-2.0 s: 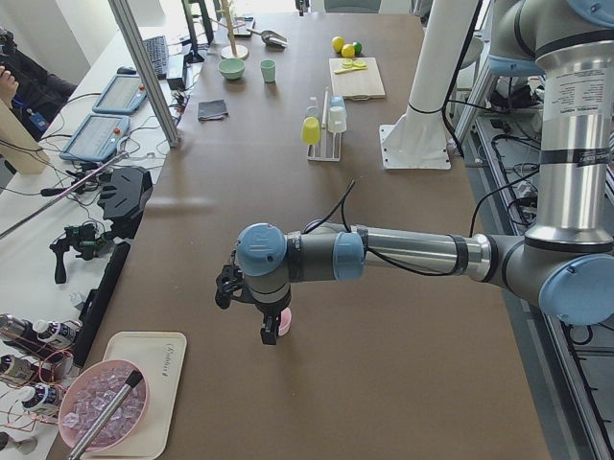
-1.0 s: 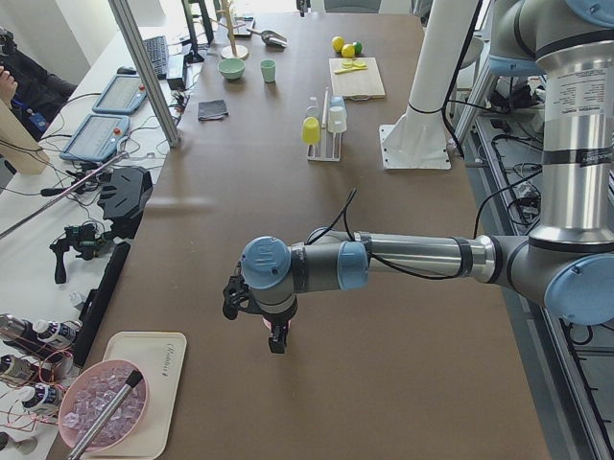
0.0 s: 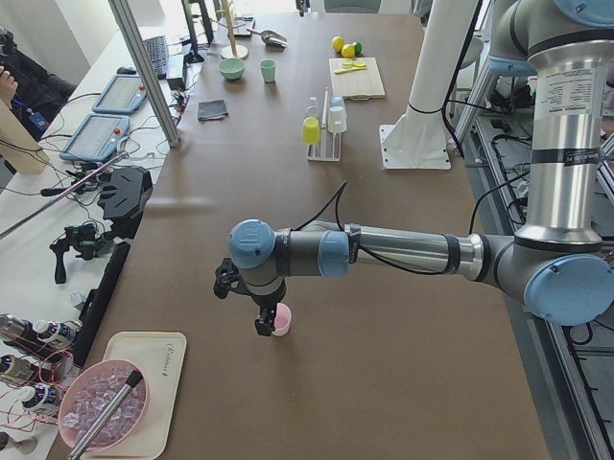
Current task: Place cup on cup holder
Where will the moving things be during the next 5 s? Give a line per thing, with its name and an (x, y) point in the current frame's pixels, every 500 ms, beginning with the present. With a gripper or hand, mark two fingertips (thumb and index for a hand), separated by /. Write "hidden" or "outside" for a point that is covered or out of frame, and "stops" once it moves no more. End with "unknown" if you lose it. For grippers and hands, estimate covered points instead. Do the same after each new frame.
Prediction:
robot's left gripper: (271, 328)/(280, 294) (250, 294)/(264, 265) (244, 264)/(263, 240) (247, 255)/(268, 236) (253, 275)/(278, 262) (252, 295)/(280, 285) (259, 301)/(288, 295) (266, 306)/(295, 301) (264, 310)/(293, 306) (262, 317)/(292, 313) (264, 324)/(294, 320)
robot's right gripper: (304, 18)/(309, 10) (304, 18)/(310, 10) (304, 18)/(310, 10) (304, 18)/(310, 10) (304, 19)/(310, 10) (304, 18)/(310, 10) (304, 18)/(310, 10) (300, 17)/(305, 9) (295, 16)/(299, 8) (286, 20)/(287, 11) (282, 43)/(279, 32)

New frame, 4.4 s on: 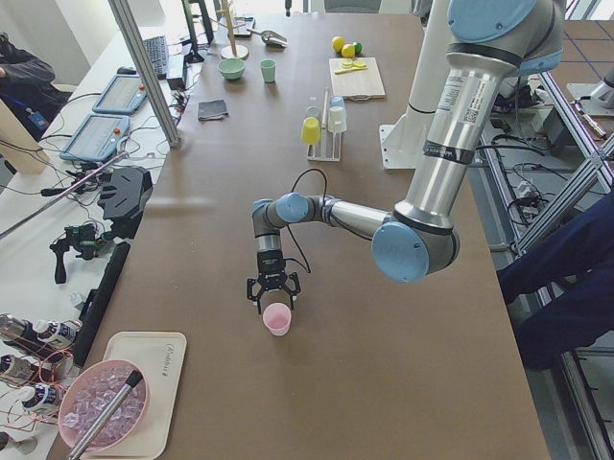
pink cup: (277, 319) (278, 319) (278, 320) (278, 320) (277, 320) (277, 320) (277, 322) (279, 326) (279, 325) (270, 313) (257, 287)
robot's left gripper: (262, 315)/(291, 311) (264, 322)/(293, 318) (266, 329)/(296, 325) (267, 333)/(297, 329) (266, 335)/(296, 331) (262, 331)/(292, 327) (263, 331)/(293, 328) (265, 338)/(295, 335) (266, 337)/(293, 334) (260, 327)/(282, 324) (242, 300)/(264, 297)
robot's right gripper: (289, 18)/(291, 10) (282, 35)/(281, 25) (282, 52)/(278, 41) (283, 63)/(275, 51) (280, 63)/(270, 52) (271, 62)/(260, 52) (268, 69)/(258, 59) (273, 68)/(259, 60) (275, 68)/(260, 62) (271, 66)/(254, 62) (273, 69)/(256, 67)

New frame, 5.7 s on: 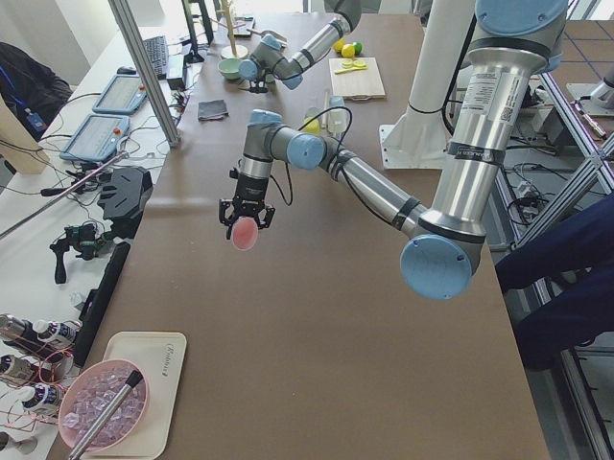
pink cup: (245, 233) (239, 213) (236, 199) (244, 169) (262, 126) (302, 95) (324, 92) (339, 93) (353, 94) (352, 99) (351, 105)
hand on the right: outside outside outside outside outside outside outside outside (53, 105)/(56, 111) (36, 93)/(37, 99) (19, 80)/(17, 87)
robot's left gripper: (229, 240)/(252, 242) (223, 216)/(245, 220) (218, 201)/(238, 206) (219, 171)/(239, 174) (238, 126)/(256, 131) (290, 94)/(308, 97) (330, 83)/(349, 83) (337, 80)/(355, 83) (344, 89)/(360, 95) (345, 97)/(361, 102) (344, 101)/(359, 107)
robot's right gripper: (276, 70)/(259, 70) (276, 70)/(260, 70) (277, 71)/(261, 71) (277, 71)/(262, 72) (275, 69)/(262, 69) (275, 60)/(262, 59) (282, 62)/(268, 60) (285, 66)/(271, 65) (282, 69)/(269, 67) (280, 65)/(267, 63) (277, 64)/(264, 62)

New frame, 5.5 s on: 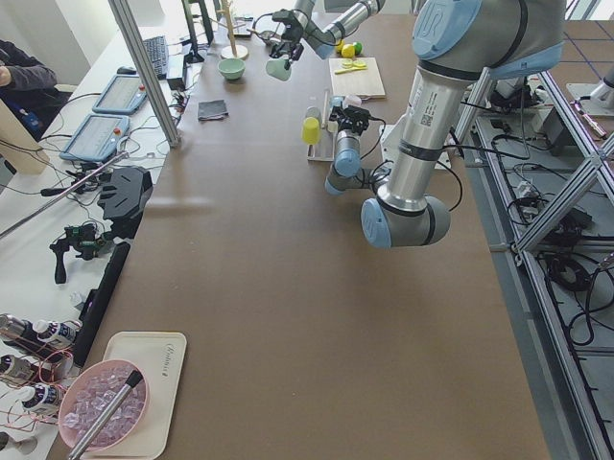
pink cup: (350, 109) (347, 115) (343, 121) (340, 126) (339, 128) (338, 130) hidden hidden hidden hidden (338, 131)
green cup: (278, 69) (288, 75) (297, 80) (307, 86) (309, 88) (312, 90) (313, 95) (313, 102) hidden hidden hidden
hand on the right: (3, 69)/(0, 77) (4, 69)/(0, 77) (5, 70)/(0, 77) (6, 70)/(0, 78) (7, 70)/(0, 78) (7, 69)/(0, 78) (8, 69)/(0, 78) (8, 69)/(0, 78) (7, 66)/(0, 74) (7, 63)/(0, 68) (6, 58)/(0, 62)
robot's left gripper: (342, 104)/(358, 109) (339, 107)/(354, 112) (336, 109)/(351, 114) (334, 111)/(349, 115) (333, 112)/(348, 116) (332, 112)/(349, 116) (328, 111)/(350, 117) (326, 107)/(348, 112) (309, 97)/(331, 101) (285, 105)/(307, 107) (260, 139)/(282, 140)
robot's right gripper: (285, 69)/(272, 68) (300, 73)/(286, 73) (310, 84)/(296, 81) (313, 88)/(299, 83) (315, 90)/(300, 85) (318, 92)/(303, 88) (319, 93)/(305, 88) (320, 93)/(305, 88) (322, 91)/(303, 85) (323, 76)/(304, 71) (320, 59)/(303, 56)

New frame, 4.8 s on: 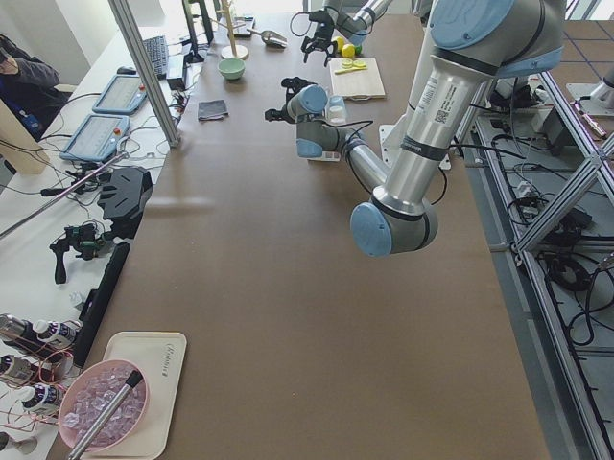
robot's left gripper: (271, 121)/(293, 122) (247, 160)/(268, 162) (231, 189)/(252, 193) (224, 223)/(247, 218) (241, 283)/(259, 262) (274, 332)/(281, 299) (284, 342)/(287, 306) (276, 340)/(285, 305) (276, 345)/(289, 311) (277, 349)/(290, 314) (278, 350)/(290, 316)
robot's right gripper: (323, 67)/(305, 63) (312, 47)/(298, 43) (303, 31)/(298, 25) (305, 15)/(305, 7) (312, 11)/(314, 2) stops

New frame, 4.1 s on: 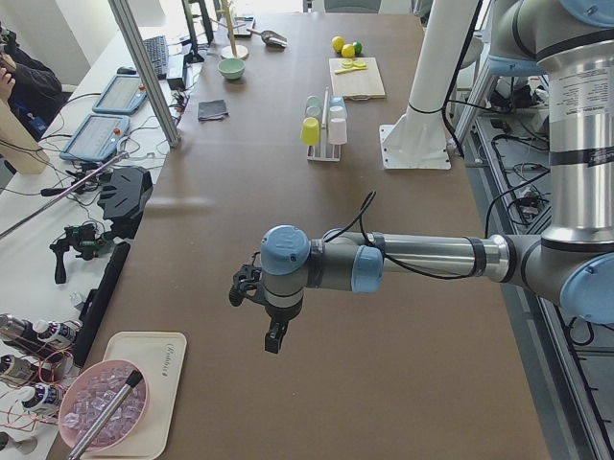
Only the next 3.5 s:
hand on the right: (5, 57)/(0, 61) (5, 57)/(0, 61) (5, 57)/(0, 61) (5, 57)/(0, 61) (5, 57)/(0, 61) (27, 54)/(25, 53) (52, 50)/(53, 45) (76, 46)/(81, 36)

